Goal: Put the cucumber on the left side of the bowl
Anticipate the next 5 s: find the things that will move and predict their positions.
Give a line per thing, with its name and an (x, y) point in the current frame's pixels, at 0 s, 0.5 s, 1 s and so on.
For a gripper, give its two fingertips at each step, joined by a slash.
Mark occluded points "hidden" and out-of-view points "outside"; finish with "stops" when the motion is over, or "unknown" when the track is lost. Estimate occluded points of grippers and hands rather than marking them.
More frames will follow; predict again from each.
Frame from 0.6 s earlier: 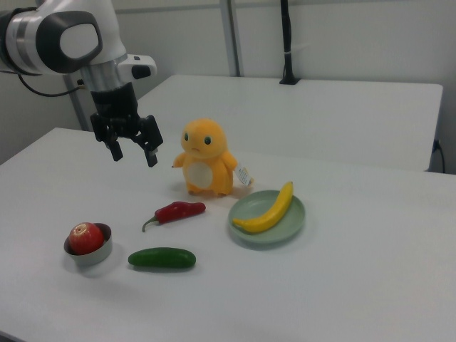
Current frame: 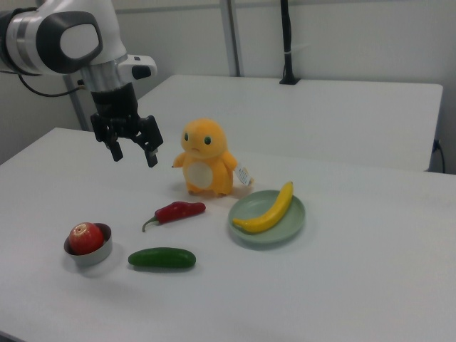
gripper: (153, 165)/(122, 160) (153, 165)/(122, 160) (153, 166)/(122, 161) (154, 168)/(122, 163) (154, 168)/(122, 163) (153, 170)/(124, 164) (149, 185)/(130, 173) (150, 220)/(143, 200) (151, 247)/(148, 223) (156, 261)/(153, 236) (163, 265)/(161, 244)

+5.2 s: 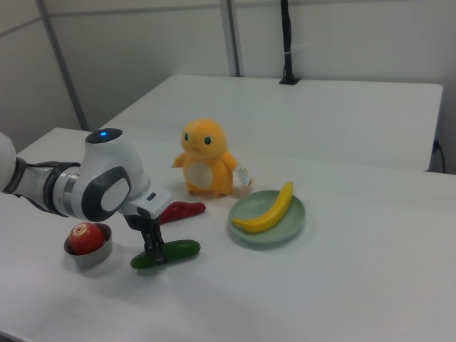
green cucumber: (165, 254) (166, 249) (147, 229) (121, 204) (92, 188) (52, 207) (36, 221) (46, 231) (55, 240) stops
gripper: (164, 262)/(162, 249) (164, 260)/(163, 247) (162, 240)/(159, 228) (147, 208)/(137, 201) (93, 187)/(80, 184) (45, 203)/(31, 201) (41, 231)/(28, 229) (54, 240)/(41, 238) (58, 229)/(34, 226) (64, 188)/(41, 185) (107, 164)/(78, 162)

